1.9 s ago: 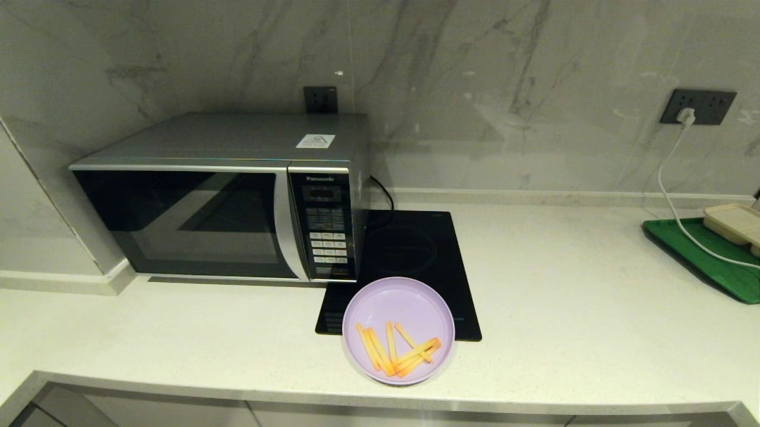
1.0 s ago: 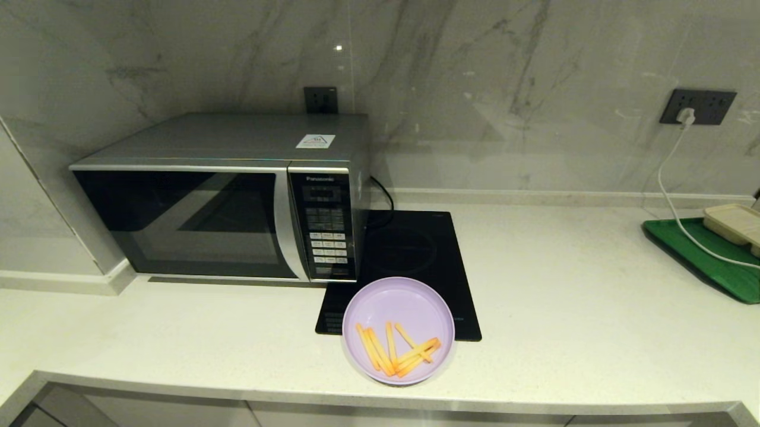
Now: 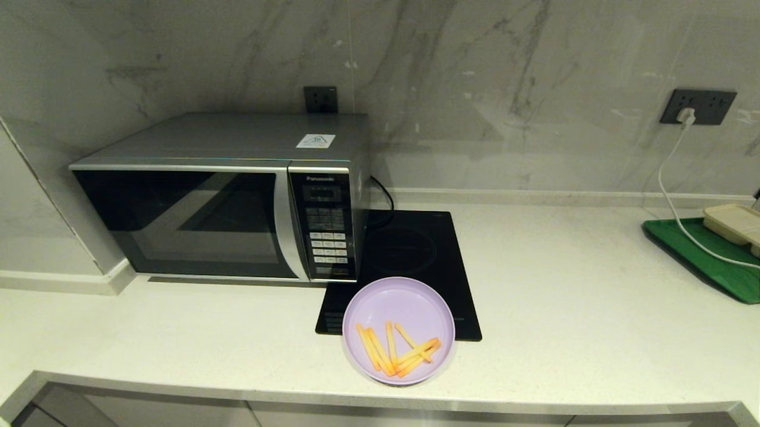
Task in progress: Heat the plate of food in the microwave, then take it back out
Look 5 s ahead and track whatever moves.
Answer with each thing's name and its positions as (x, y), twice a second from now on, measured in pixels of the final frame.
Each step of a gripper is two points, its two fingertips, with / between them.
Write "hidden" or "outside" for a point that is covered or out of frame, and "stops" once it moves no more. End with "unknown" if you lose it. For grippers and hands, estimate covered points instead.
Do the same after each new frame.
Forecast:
robot's left gripper: (6, 410)/(6, 412) (132, 341)/(132, 342) (208, 269)/(220, 265) (207, 256)/(199, 247) (231, 250)/(226, 252) (247, 250)/(245, 258) (259, 239)/(261, 249) (274, 234)/(278, 244) (282, 237)/(286, 247) (282, 238)/(286, 249) (270, 248)/(259, 253)

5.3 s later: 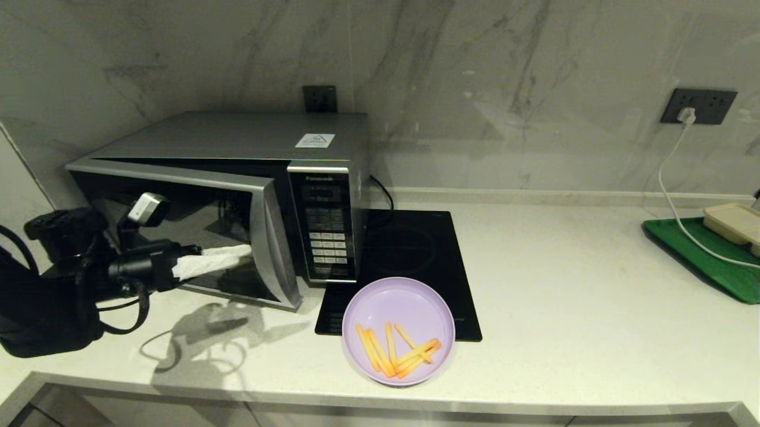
microwave door: (190, 234) (190, 234) (190, 234) (190, 234) (190, 234) (190, 234) (190, 234) (189, 235) (186, 239) (181, 245) (148, 267)
robot's left gripper: (245, 251)/(231, 257) (221, 268)/(209, 277) (166, 247)/(161, 253) (151, 191)/(151, 191) (169, 144)/(170, 144) (182, 134)/(183, 135) (209, 140)/(210, 140) (231, 159)/(233, 159) (230, 170)/(231, 170) (206, 177)/(208, 177) (151, 198)/(153, 198)

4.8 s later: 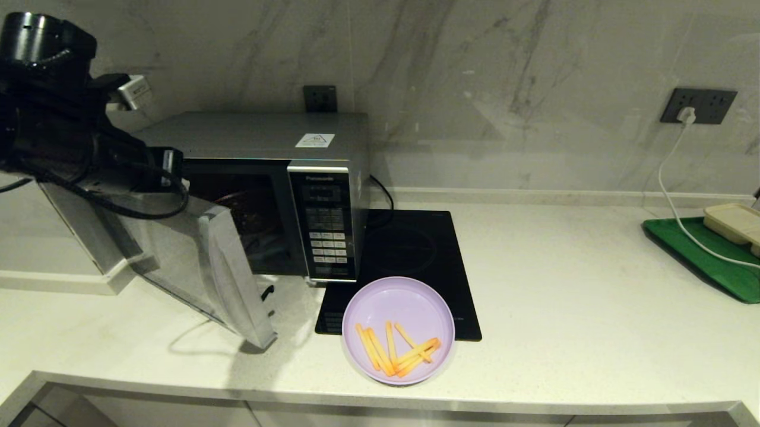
microwave door: (175, 251) (108, 291) (68, 296) (49, 294) (42, 291) stops
robot's left gripper: (176, 186)/(178, 186) (93, 193)/(95, 193) (6, 193)/(8, 192) (33, 207)/(35, 207) (89, 243)/(91, 243) (231, 297)/(232, 296) (289, 324)/(311, 319) (291, 328)/(339, 317) (296, 326)/(349, 316) (299, 326)/(354, 318) (305, 325)/(359, 318)

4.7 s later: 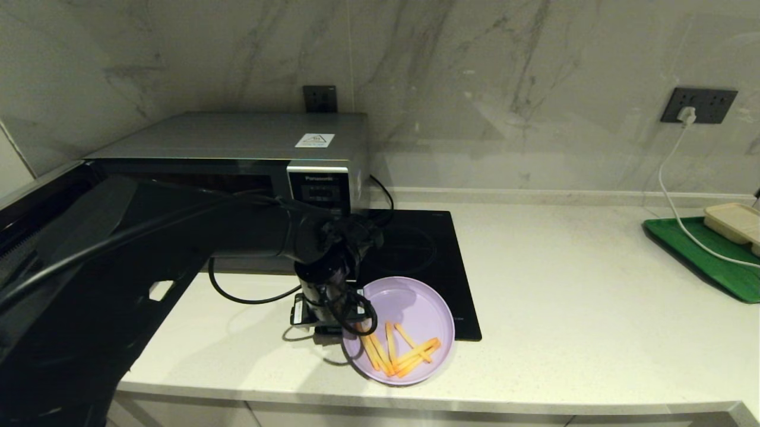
purple plate of fries: (398, 330) (397, 329) (397, 329) (396, 328) (393, 324) (389, 321) (389, 318) (395, 317) (400, 315) (400, 312) (376, 308)
robot's left gripper: (302, 326)/(358, 319) (306, 322)/(360, 314) (304, 320)/(358, 312) (304, 323)/(358, 314) (314, 322)/(348, 316) (328, 320)/(335, 319) (334, 319)/(340, 318) (341, 319)/(342, 318) (340, 317)/(342, 316) (340, 311)/(342, 310) (317, 315)/(319, 314)

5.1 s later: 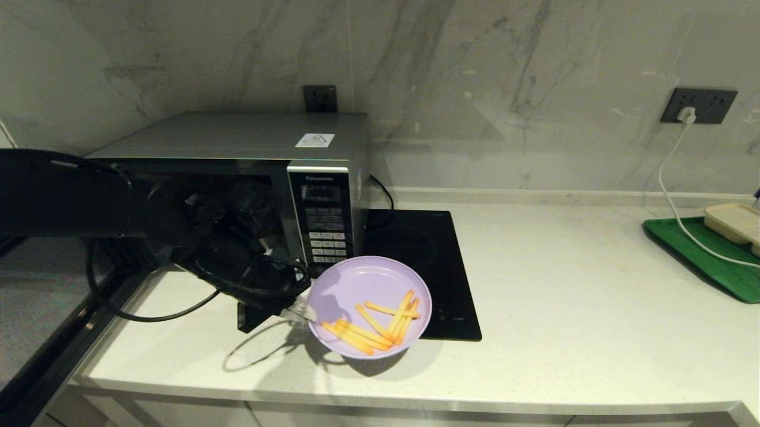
purple plate of fries: (368, 307) (323, 297) (277, 289) (242, 282) (218, 274) (216, 259) (214, 244) (222, 232) (229, 226) (235, 222) (238, 222)
robot's left gripper: (304, 314)/(306, 313) (256, 310)/(257, 308) (211, 309)/(213, 307) (179, 310)/(180, 308) (161, 305)/(162, 303) (156, 288)/(157, 287) (171, 277)/(172, 276) (187, 263)/(188, 261) (196, 257)/(197, 255) (204, 251)/(205, 249) (210, 250)/(210, 249)

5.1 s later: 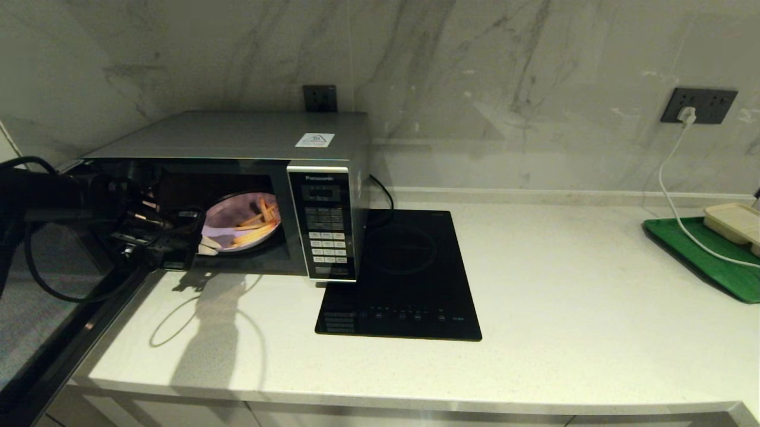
robot's left gripper: (210, 250)/(211, 248) (209, 250)/(209, 248) (207, 255)/(210, 243) (201, 258)/(210, 225) (187, 262)/(201, 216) (171, 272)/(191, 220) (133, 239)/(135, 232) outside outside outside outside

